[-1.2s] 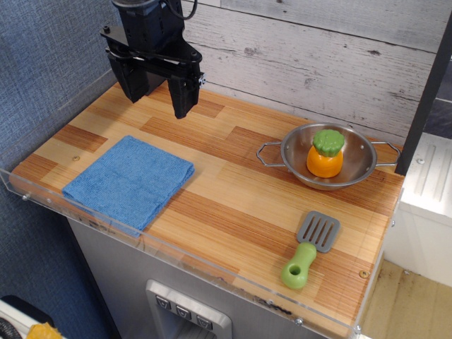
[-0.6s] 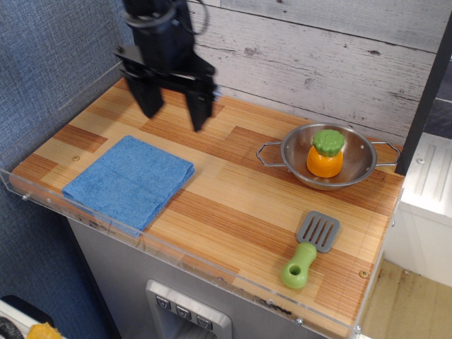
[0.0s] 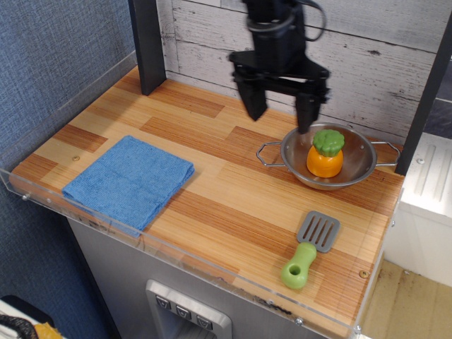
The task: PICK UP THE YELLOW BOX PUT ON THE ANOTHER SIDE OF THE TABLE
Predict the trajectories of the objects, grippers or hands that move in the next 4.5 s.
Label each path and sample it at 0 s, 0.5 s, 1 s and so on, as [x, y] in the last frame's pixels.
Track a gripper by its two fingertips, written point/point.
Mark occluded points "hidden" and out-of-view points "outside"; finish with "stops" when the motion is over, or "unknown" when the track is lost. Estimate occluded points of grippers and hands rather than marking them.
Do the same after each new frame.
orange toy vegetable with green top: [326, 154] [326, 154] [326, 154] [327, 156] [319, 144] [276, 108] [188, 110] [148, 141] [131, 162] [119, 169]
black robot gripper: [256, 119]/[303, 133] [291, 116]/[339, 131] [295, 136]/[344, 154] [302, 155]/[346, 173] [296, 147]/[330, 161] [251, 113]/[286, 123] [163, 117]/[197, 125] [123, 146]/[156, 157] [104, 166]/[138, 178] [90, 171]/[129, 184]

